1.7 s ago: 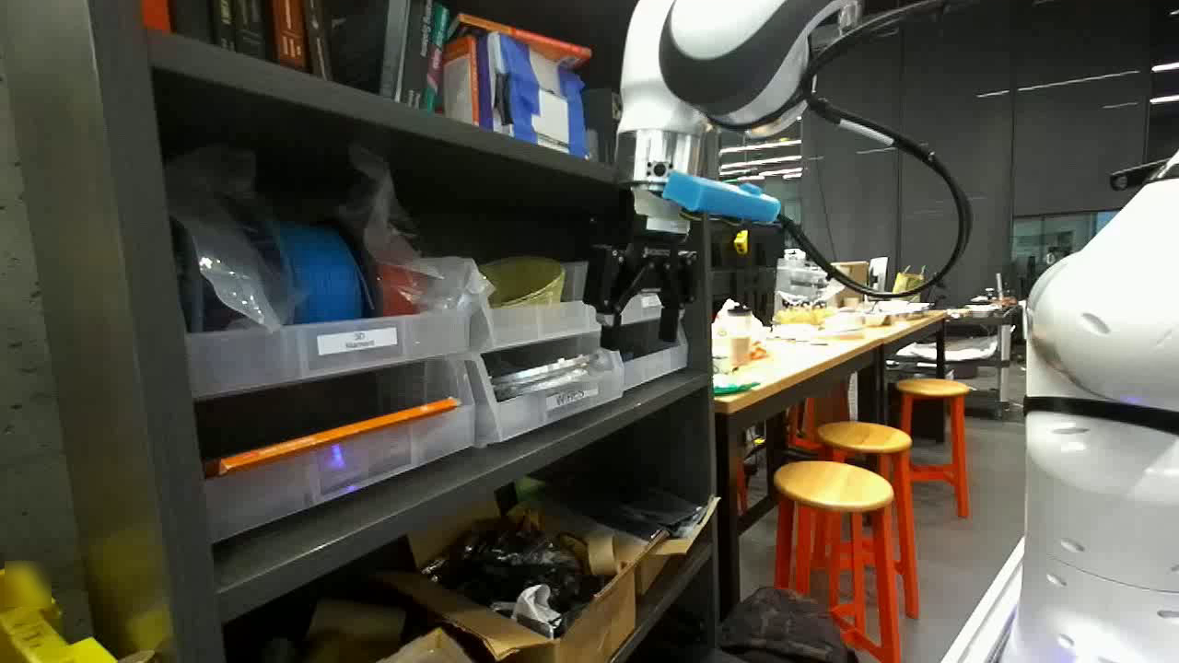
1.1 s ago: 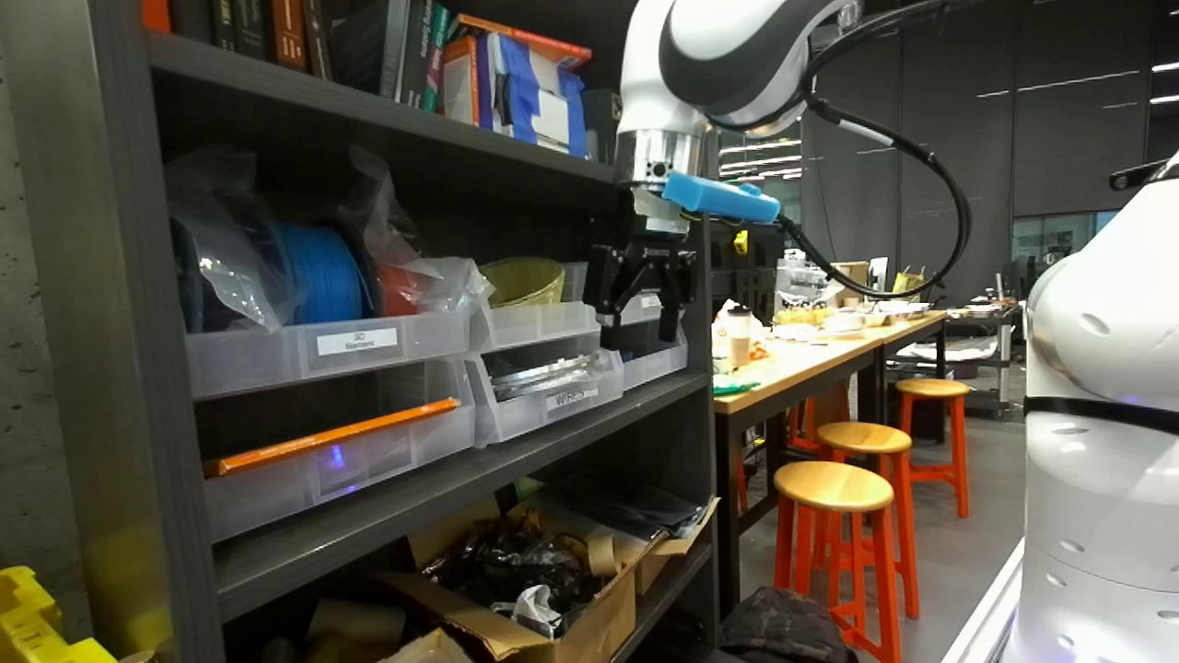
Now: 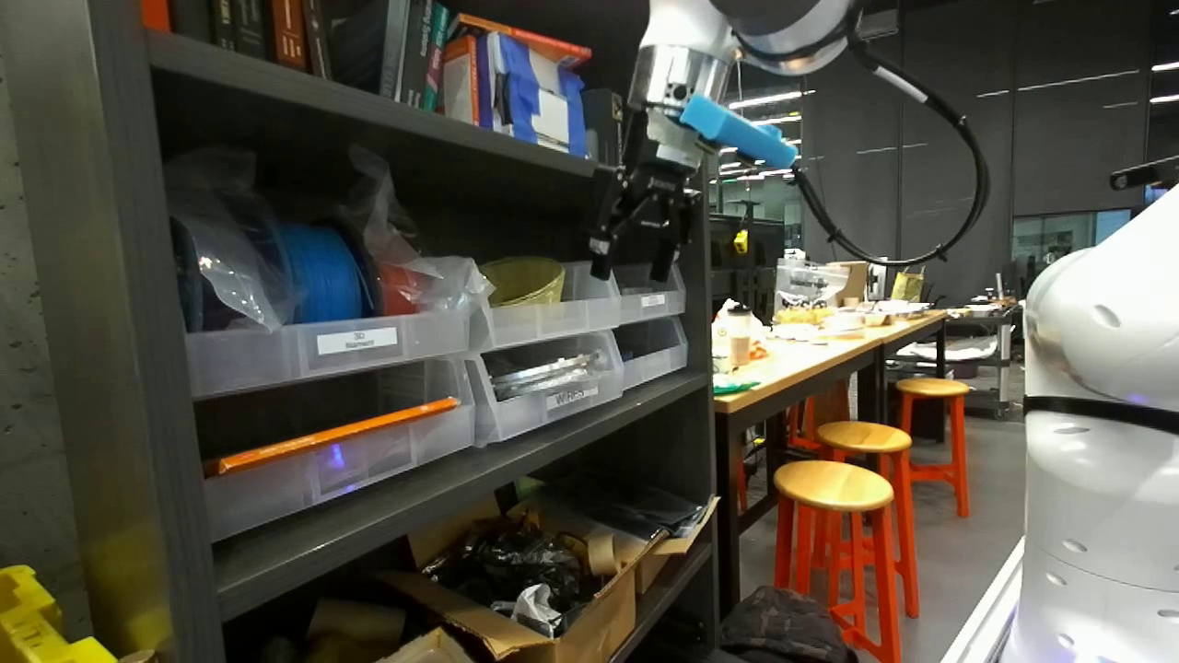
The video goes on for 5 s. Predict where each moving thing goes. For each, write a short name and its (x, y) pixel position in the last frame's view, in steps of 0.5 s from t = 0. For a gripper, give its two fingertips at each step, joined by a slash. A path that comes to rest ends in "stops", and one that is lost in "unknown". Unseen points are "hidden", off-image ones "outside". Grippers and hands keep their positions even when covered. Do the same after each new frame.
gripper: (655, 283)/(601, 281) (645, 226)/(591, 214) (629, 183)/(574, 162) (611, 138)/(556, 109) (574, 42)/outside (574, 44)/(518, 2) (564, 36)/outside (514, 13)/outside outside outside outside

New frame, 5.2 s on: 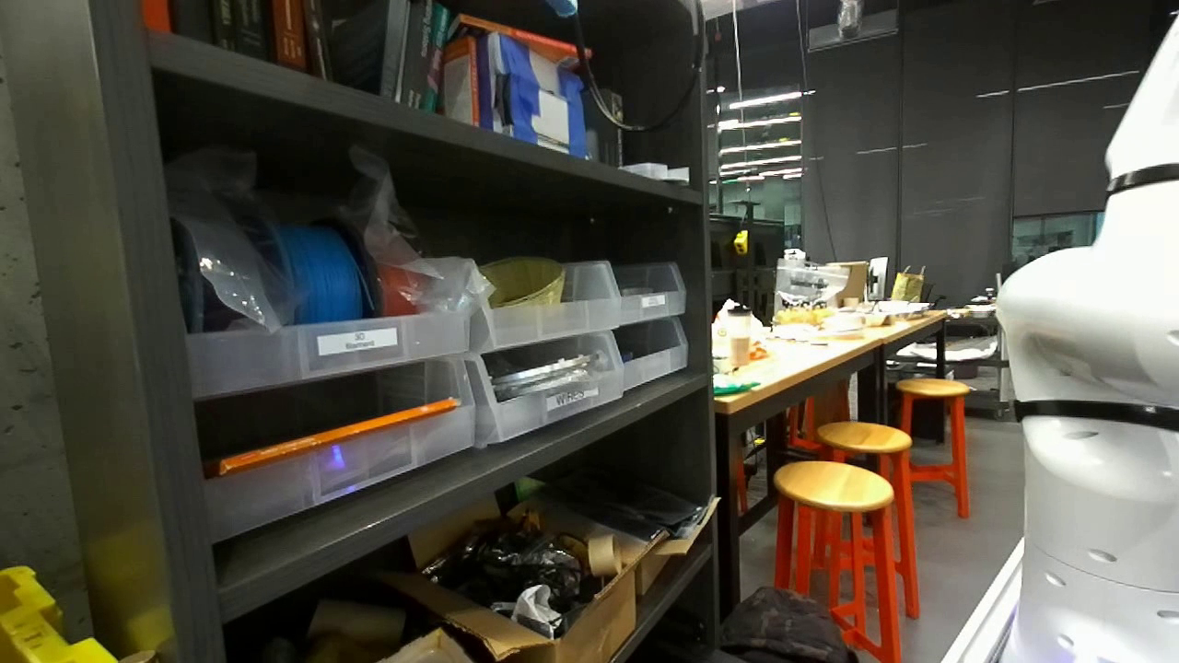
gripper: outside (401, 19)/(357, 2) (385, 45)/(341, 31) (366, 54)/(322, 44) (355, 64)/(312, 58) (360, 63)/(317, 57) (363, 68)/(324, 64) (351, 79)/(330, 77) (353, 73)/(316, 70) stops

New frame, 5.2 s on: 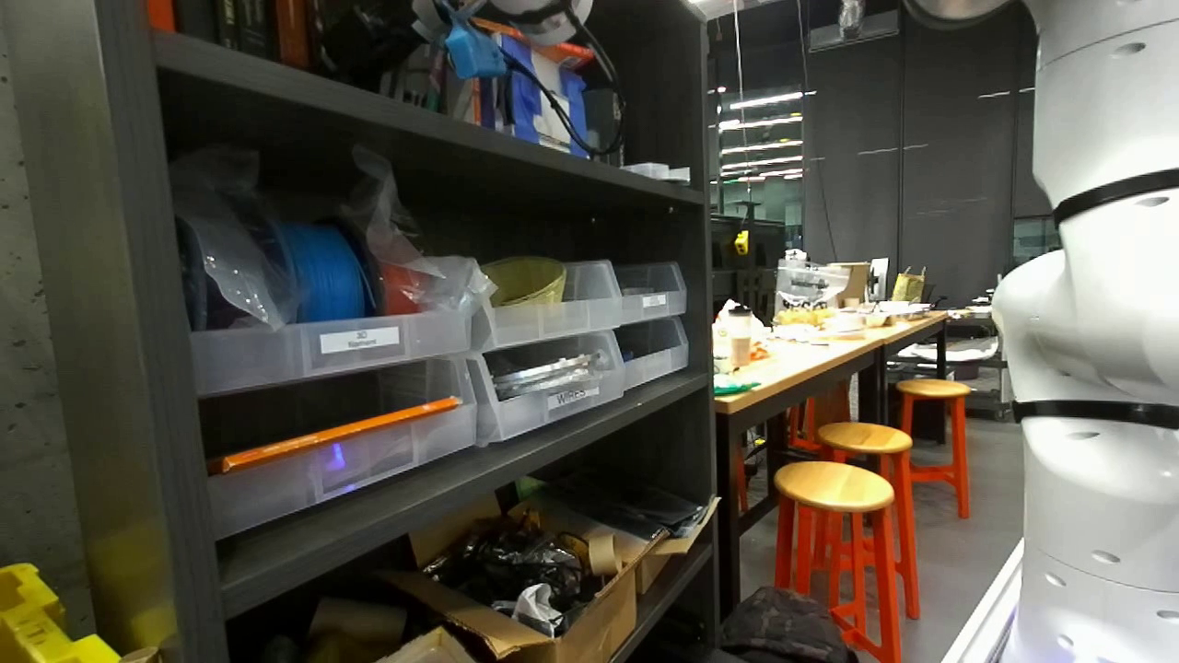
gripper: (354, 80)/(321, 81) (356, 82)/(323, 84) (358, 79)/(322, 84) (360, 73)/(323, 80) (381, 39)/(341, 42) (382, 36)/(342, 38) (381, 38)/(340, 40) (362, 52)/(318, 53) outside outside outside

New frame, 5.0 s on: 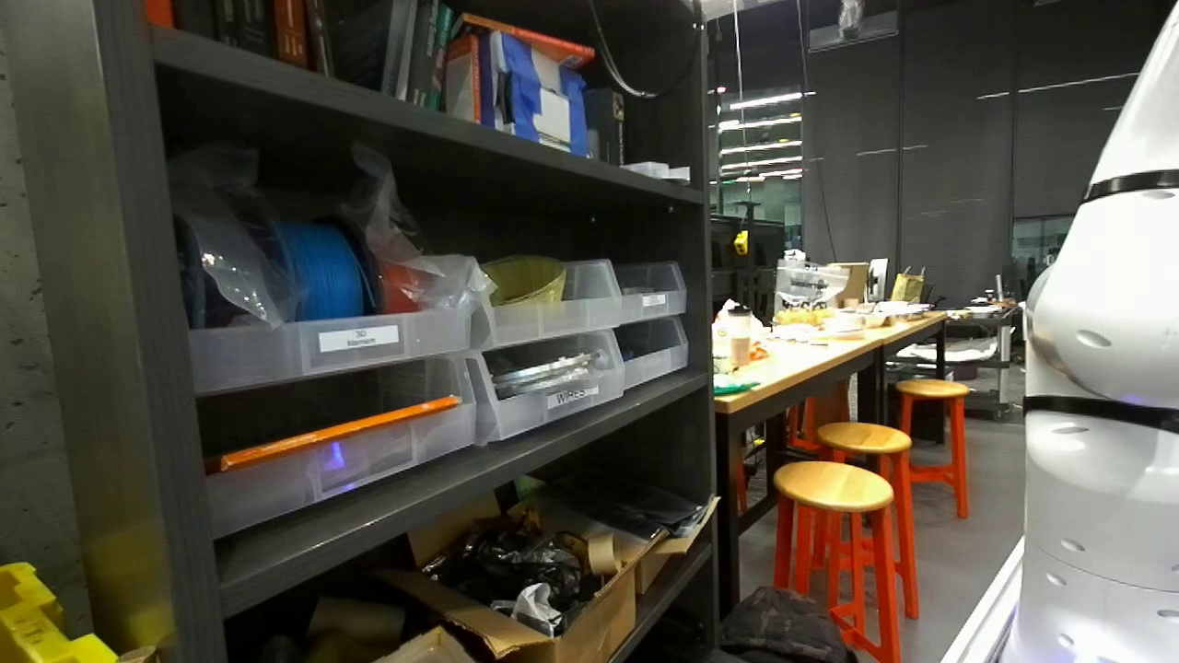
gripper: outside outside outside outside (398, 12)/(345, 4) (384, 10)/(330, 2) (377, 27)/(324, 21) (382, 63)/(332, 62) (356, 85)/(324, 86) (346, 88)/(321, 89) (347, 92)/(316, 94)

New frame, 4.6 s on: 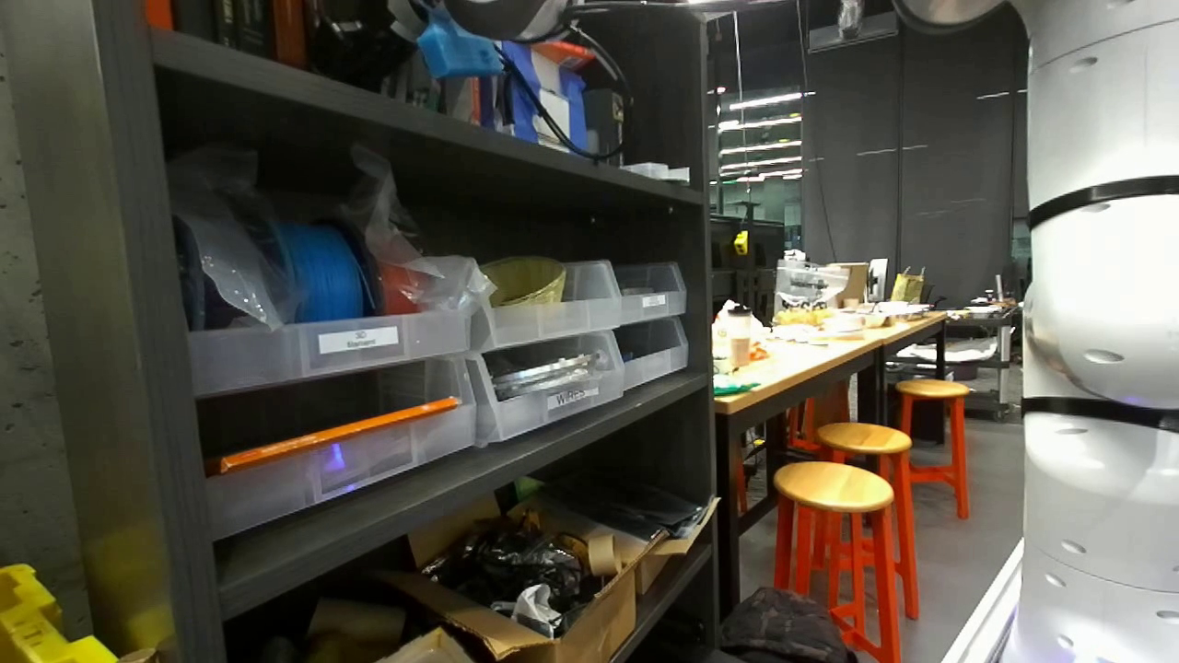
gripper: (348, 89)/(318, 91) (340, 96)/(316, 97) (332, 98)/(313, 99) (327, 95)/(308, 96) (328, 88)/(307, 88) (340, 58)/(317, 56) (353, 38)/(326, 35) (377, 37)/(321, 29) (387, 52)/(329, 44) (356, 50)/(329, 47) (347, 43)/(326, 40)

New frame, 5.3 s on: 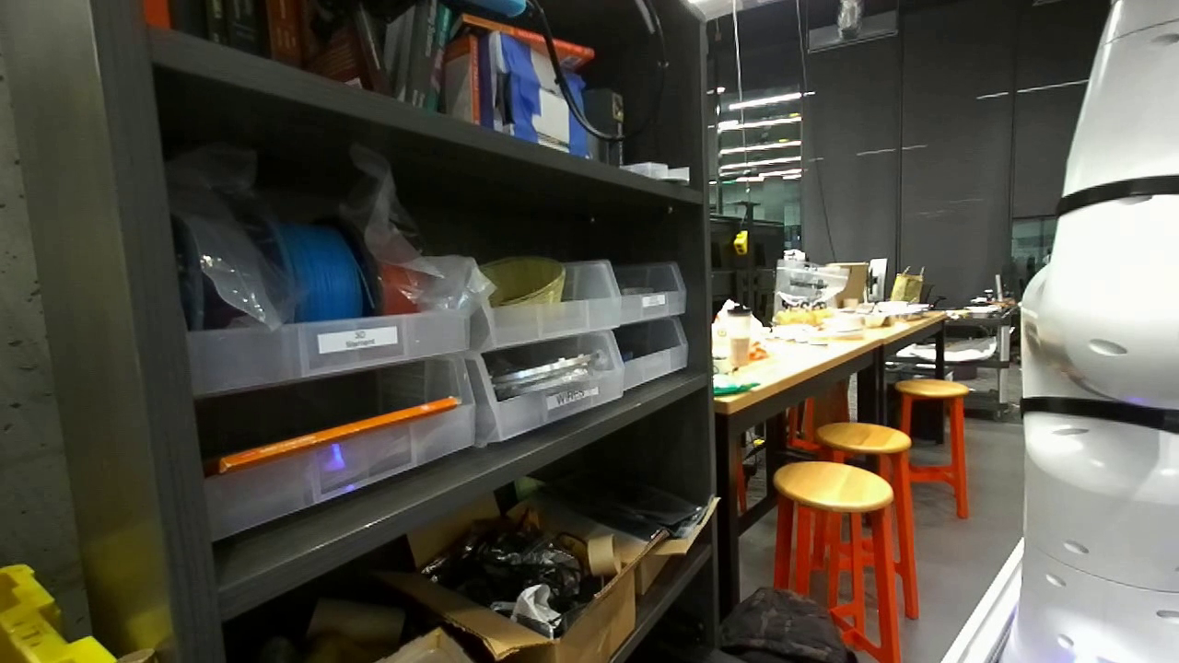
dark red book: (335, 28) (342, 22) (366, 15) (386, 15) (404, 19) (423, 22) (391, 32) (377, 39) (379, 38) (400, 37) (444, 42)
gripper: (344, 37)/(323, 33) (356, 18)/(335, 12) outside outside outside outside (387, 17)/(371, 15) (377, 40)/(347, 37) (376, 35)/(357, 34) (371, 16)/(355, 14) outside

